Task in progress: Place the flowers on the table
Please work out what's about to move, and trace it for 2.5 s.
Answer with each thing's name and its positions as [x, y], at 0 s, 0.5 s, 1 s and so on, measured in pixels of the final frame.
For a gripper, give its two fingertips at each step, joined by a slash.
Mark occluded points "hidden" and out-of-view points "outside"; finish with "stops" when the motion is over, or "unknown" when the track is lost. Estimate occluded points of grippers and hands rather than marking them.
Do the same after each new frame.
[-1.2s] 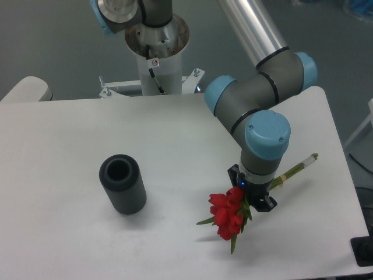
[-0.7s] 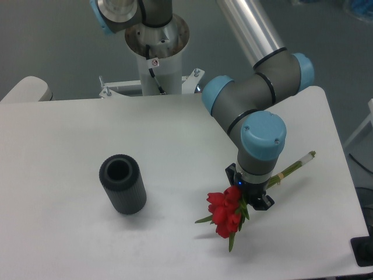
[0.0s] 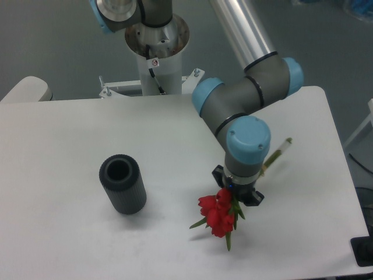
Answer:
red tulip bouquet: [233, 197] [214, 197] [206, 198] [212, 202] [224, 210] [237, 217]
gripper: [235, 199]/[234, 198] [211, 200]/[211, 200] [209, 202]/[202, 200] [216, 206]/[199, 198] [230, 209]/[205, 198] [261, 207]/[231, 193]

